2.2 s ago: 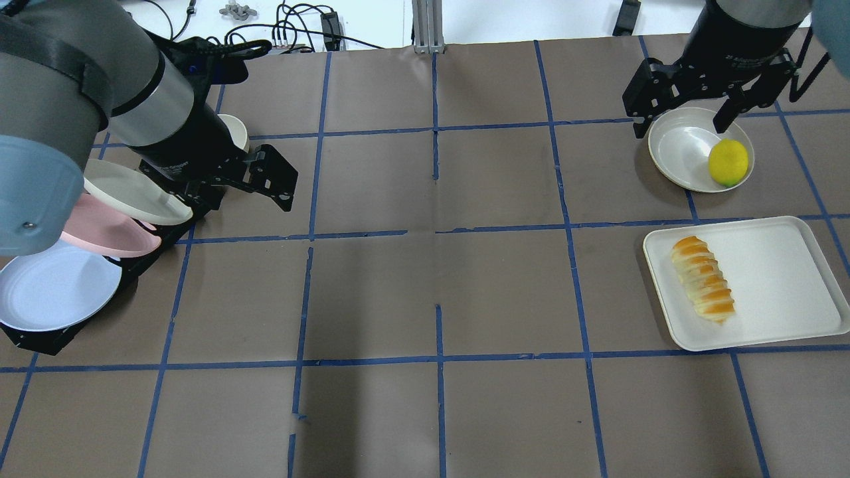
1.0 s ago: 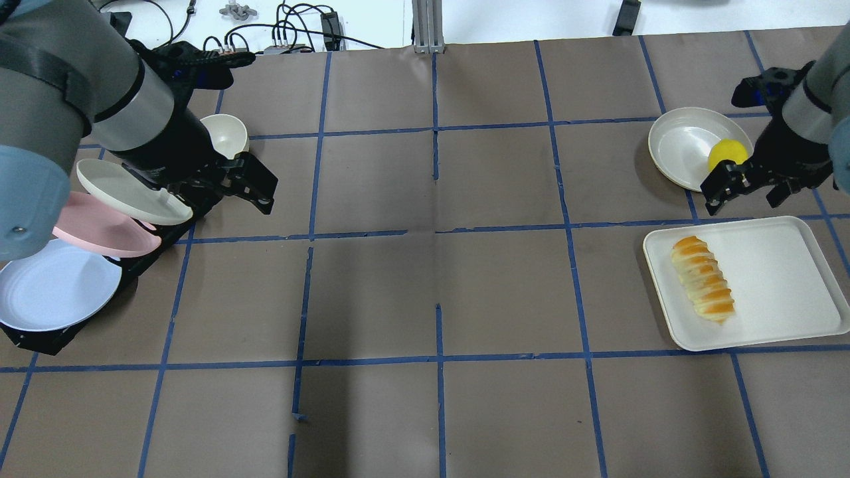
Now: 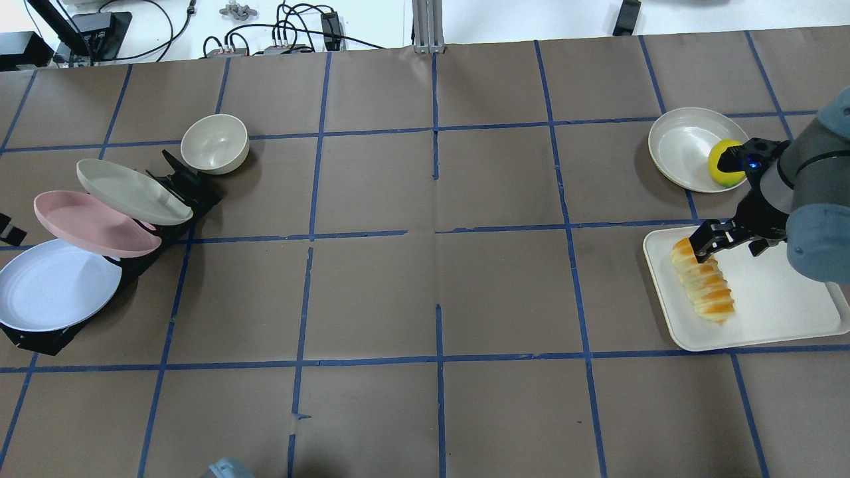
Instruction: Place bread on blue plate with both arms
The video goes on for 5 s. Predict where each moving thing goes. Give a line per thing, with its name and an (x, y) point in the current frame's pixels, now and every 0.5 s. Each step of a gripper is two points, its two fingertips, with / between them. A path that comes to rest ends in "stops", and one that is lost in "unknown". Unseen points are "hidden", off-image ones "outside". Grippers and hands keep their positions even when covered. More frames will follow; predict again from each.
striped bread loaf: (703, 278) (703, 278) (703, 278) (703, 279) (704, 279) (695, 248) (679, 204) (663, 161) (653, 161) (644, 173) (639, 179)
blue plate: (56, 284) (56, 284) (56, 284) (56, 284) (56, 284) (45, 282) (30, 278) (14, 274) (107, 251) (229, 223) (356, 216)
robot's left gripper: outside/(16, 239) outside outside (9, 250)/(33, 256) (23, 255)/(44, 261) (31, 256)/(34, 257) (5, 245)/(7, 246) outside outside (149, 191)/(152, 191) (306, 209)/(308, 208)
robot's right gripper: (696, 259)/(746, 254) (684, 261)/(731, 256) (676, 270)/(720, 262) (675, 276)/(718, 267) (687, 279)/(704, 274) (720, 245)/(726, 244) (743, 171)/(749, 170) (669, 138)/(676, 138) (640, 154)/(646, 154) (634, 165)/(640, 165) (635, 166)/(642, 166)

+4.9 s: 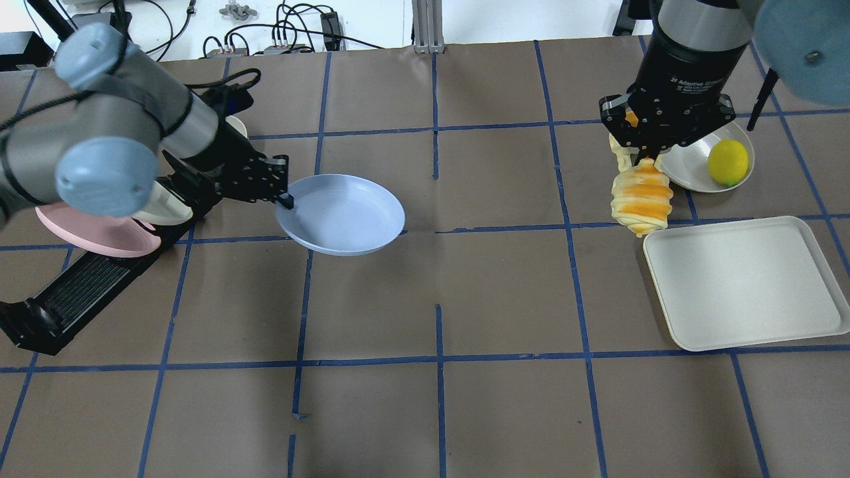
striped bread loaf: (639, 179) (640, 179) (639, 179) (629, 181) (560, 200) (475, 229) (439, 248) (425, 247) (413, 248) stops
blue plate: (341, 214) (409, 226) (422, 231) (416, 255) stops
robot's left gripper: (283, 204)/(286, 203) (358, 225)/(361, 223) (369, 225)/(375, 221) (319, 211)/(355, 204) (195, 199)/(245, 203) (128, 172)/(186, 176) (134, 185)/(197, 184) (144, 201)/(209, 194) (159, 212)/(225, 197) (152, 207)/(219, 196) (167, 209)/(230, 198)
robot's right gripper: (634, 166)/(641, 166) (636, 166)/(643, 166) (636, 165)/(643, 165) (629, 168)/(636, 168) (557, 182)/(563, 183) (472, 208)/(477, 208) (432, 232)/(437, 232) (417, 231)/(422, 230) (409, 234)/(415, 233) (393, 235)/(428, 229) (395, 212)/(447, 205)

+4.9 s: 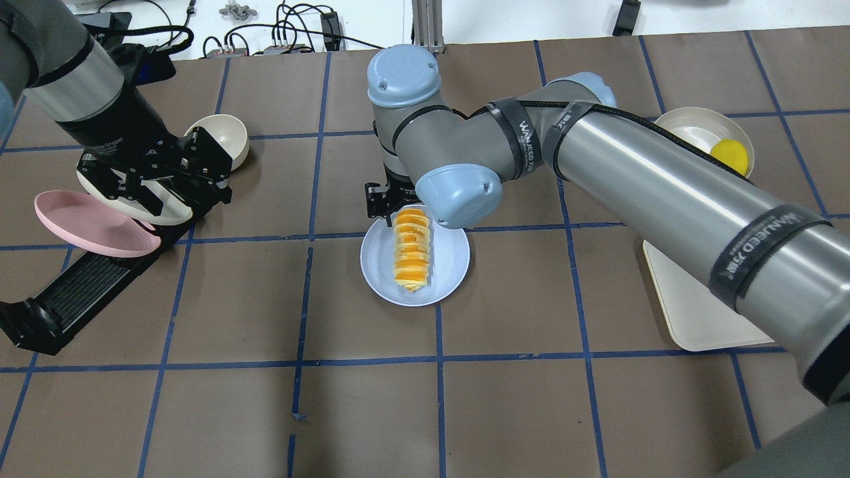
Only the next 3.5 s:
robot's left gripper: (162, 210)/(226, 199) (162, 202)/(226, 191) (175, 204)/(241, 191) stops
robot's right gripper: (391, 221)/(442, 214) (445, 160)/(502, 159) (558, 113)/(626, 107) (609, 92)/(684, 80) (616, 119)/(690, 112) (622, 155)/(698, 150) stops

